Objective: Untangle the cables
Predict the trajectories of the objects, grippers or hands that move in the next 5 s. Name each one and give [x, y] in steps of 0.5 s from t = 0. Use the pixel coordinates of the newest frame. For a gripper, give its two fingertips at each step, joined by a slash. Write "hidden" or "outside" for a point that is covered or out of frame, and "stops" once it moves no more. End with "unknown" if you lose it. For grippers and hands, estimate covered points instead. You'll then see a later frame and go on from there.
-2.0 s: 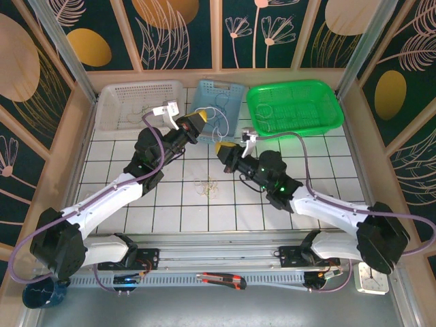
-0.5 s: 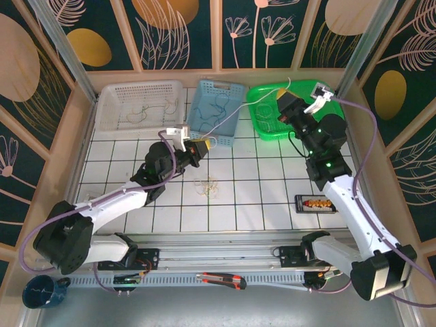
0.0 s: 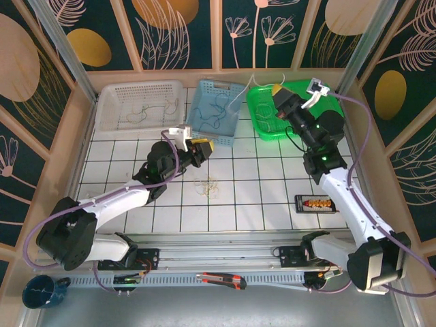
white cable: [252, 87] [269, 95] [287, 107] [294, 111] stops
white cable: [208, 187] [208, 187] [208, 187] [208, 187] [208, 187] [208, 187] [208, 187] [208, 187] [208, 187] [212, 184] [218, 178]
yellow cable: [208, 188] [208, 188] [208, 188] [208, 188] [208, 188] [208, 188] [208, 188] [208, 188] [208, 188] [212, 184] [217, 177]
robot's left gripper: [207, 140]/[212, 142] [201, 134]/[217, 139] [197, 131]/[213, 135] [196, 131]/[213, 135] [194, 136]/[212, 139] [183, 141]/[203, 140] [180, 139]/[199, 135] [181, 139]/[199, 136] [181, 139]/[200, 136] stops
robot's right gripper: [275, 86]/[275, 86] [294, 71]/[294, 71] [302, 77]/[302, 77] [296, 82]/[303, 89] [277, 89]/[285, 93] [235, 134]/[243, 135] [213, 174]/[221, 172] [208, 182]/[216, 178] [208, 179]/[215, 175] [220, 174]/[220, 174] [225, 165]/[225, 165]

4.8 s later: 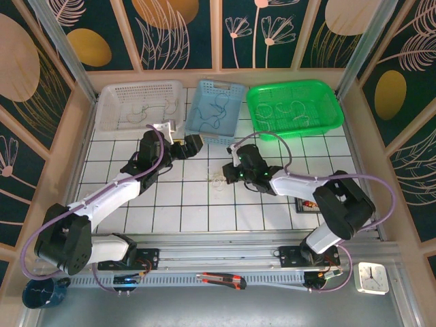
white cable: [217, 180] [218, 176] [219, 172] [222, 170] [225, 169] [228, 167] [232, 166] [234, 166] [228, 169] [222, 170] [218, 167]
yellow cable: [217, 178] [218, 174] [220, 169] [231, 166] [244, 164] [258, 161] [263, 156] [266, 152] [255, 156] [245, 174] [230, 186]
robot's left gripper: [181, 141]/[200, 138] [189, 149]/[204, 146] [202, 164]/[213, 162] [209, 161]/[209, 161] [207, 158]/[207, 158] [202, 164]/[202, 164] [199, 169]/[199, 169] [197, 172]/[197, 172] [198, 173]/[198, 173] [200, 158]/[200, 158] [203, 141]/[203, 141]
robot's right gripper: [225, 169]/[225, 169] [227, 163]/[227, 163] [227, 161]/[227, 161] [231, 167]/[231, 167] [251, 159]/[251, 159] [271, 155]/[271, 155] [265, 153]/[265, 153] [287, 143]/[287, 143] [268, 148]/[268, 148] [259, 166]/[259, 166] [243, 180]/[243, 180]

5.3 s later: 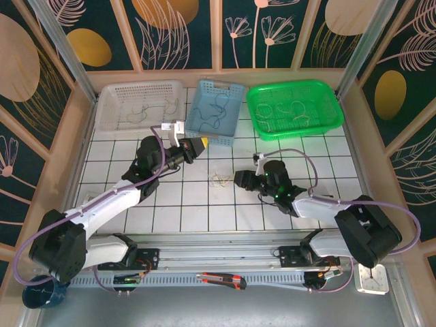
white cable: [218, 177] [218, 177] [218, 177] [218, 175] [218, 169] [219, 159] [221, 151] [222, 146] [222, 145] [220, 142] [242, 129]
yellow cable: [221, 181] [218, 182] [217, 182] [218, 181] [219, 179] [220, 178] [222, 177] [223, 175] [223, 173] [221, 170] [215, 166]
robot's left gripper: [206, 139]/[206, 139] [204, 139]/[207, 139] [185, 144]/[199, 141] [180, 148]/[198, 144] [186, 154]/[203, 155] [194, 161]/[210, 164] [198, 168]/[213, 171] [202, 171]/[216, 174] [207, 170]/[220, 173] [217, 170]/[220, 171] [213, 172]/[213, 172]
robot's right gripper: [234, 175]/[240, 175] [226, 165]/[235, 164] [211, 166]/[220, 166] [214, 166]/[214, 166] [214, 144]/[214, 144] [217, 138]/[217, 138] [219, 130]/[219, 130] [221, 126]/[221, 126] [220, 126]/[220, 126] [219, 125]/[219, 125] [261, 99]/[261, 99]

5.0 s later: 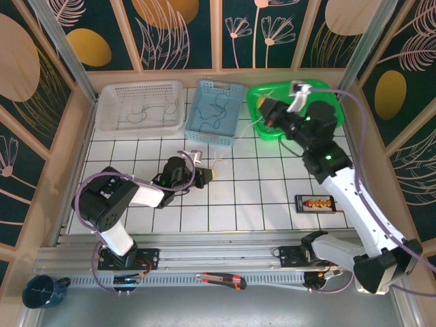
white cable: [242, 129] [292, 108] [332, 83] [315, 102] [274, 109] [274, 111] [274, 114] stops
yellow cable: [215, 166] [212, 171] [211, 174] [211, 175] [213, 174] [213, 174] [214, 173] [214, 173] [198, 152] [183, 130] [168, 109]
robot's left gripper: [213, 172]/[213, 172] [208, 177]/[208, 177] [207, 180]/[207, 180] [207, 181]/[207, 181] [203, 179]/[212, 179] [199, 174]/[216, 175] [199, 164]/[218, 165] [204, 168]/[218, 171] [210, 172]/[210, 173] [194, 130]/[194, 130] [155, 100]/[155, 100]
robot's right gripper: [259, 100]/[259, 100] [320, 73]/[320, 73] [338, 60]/[338, 60] [326, 70]/[326, 70] [303, 75]/[303, 75] [298, 72]/[298, 72] [281, 83]/[295, 91] [266, 96]/[279, 101] [242, 138]/[254, 140] [243, 147]/[254, 149] [246, 146]/[258, 147]

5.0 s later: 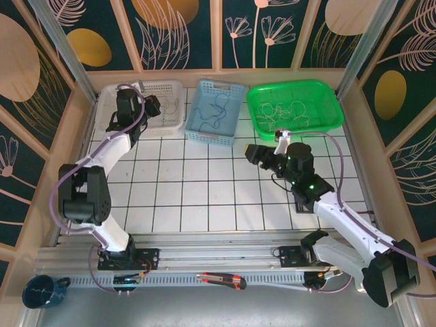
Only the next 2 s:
robot's left gripper: [155, 100]/[155, 100] [138, 103]/[157, 94] [118, 130]/[142, 125] [114, 156]/[139, 150] [117, 150]/[141, 146]
robot's right gripper: [247, 146]/[258, 148] [249, 148]/[268, 150] [282, 146]/[306, 154] [296, 153]/[320, 159] [297, 147]/[320, 152]

